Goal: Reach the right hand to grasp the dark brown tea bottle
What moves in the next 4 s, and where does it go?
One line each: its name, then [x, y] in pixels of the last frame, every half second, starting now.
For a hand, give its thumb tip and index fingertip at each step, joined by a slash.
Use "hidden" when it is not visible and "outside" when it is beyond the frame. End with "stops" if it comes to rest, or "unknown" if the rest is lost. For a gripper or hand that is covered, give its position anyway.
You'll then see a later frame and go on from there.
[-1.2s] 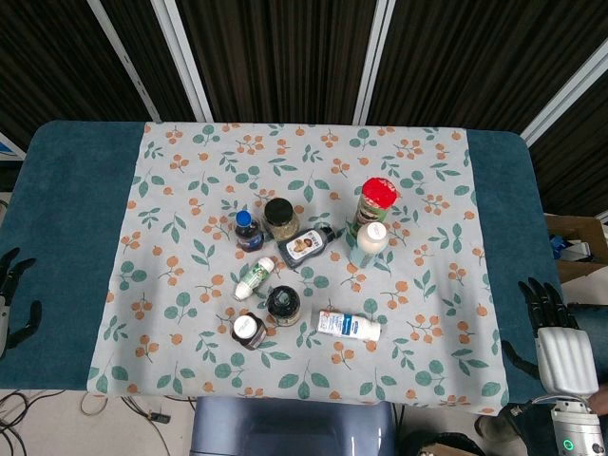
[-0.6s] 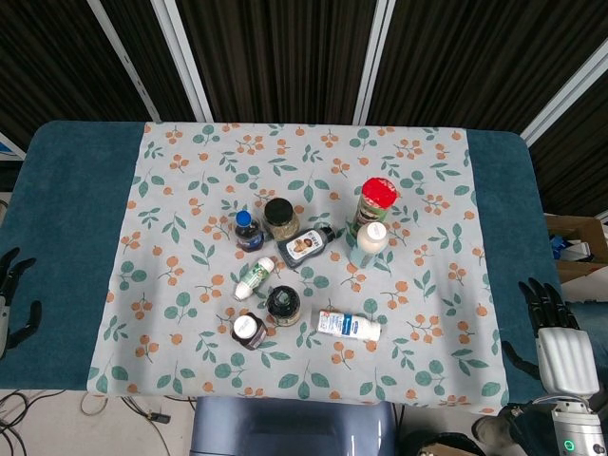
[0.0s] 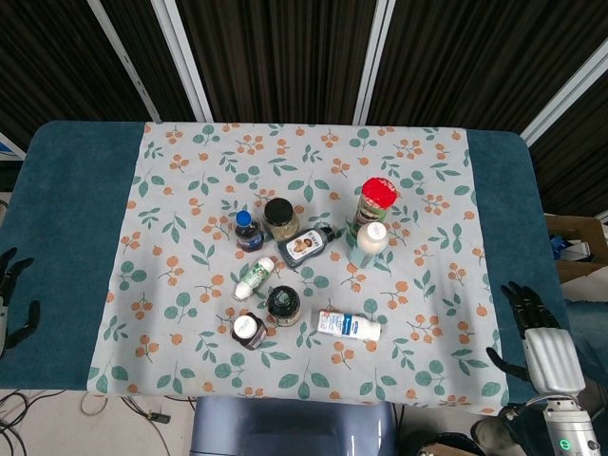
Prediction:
dark brown tea bottle with black lid: [284, 306] [284, 306] [284, 306] [284, 306] [284, 306] [284, 306] [282, 305] [279, 302] [296, 295]
left robot hand: [35, 302]/[33, 259] [33, 302]/[30, 259] [32, 302]/[29, 258] [31, 301]/[27, 258] [29, 300]/[24, 257] [28, 299]/[23, 256] stops
right robot hand: [488, 349]/[502, 286] [426, 354]/[425, 288] [375, 347]/[363, 281] [342, 334]/[329, 273] [318, 325]/[307, 272] [302, 324]/[290, 279] [289, 322]/[277, 286] [286, 320]/[278, 284] [300, 313]/[298, 275]

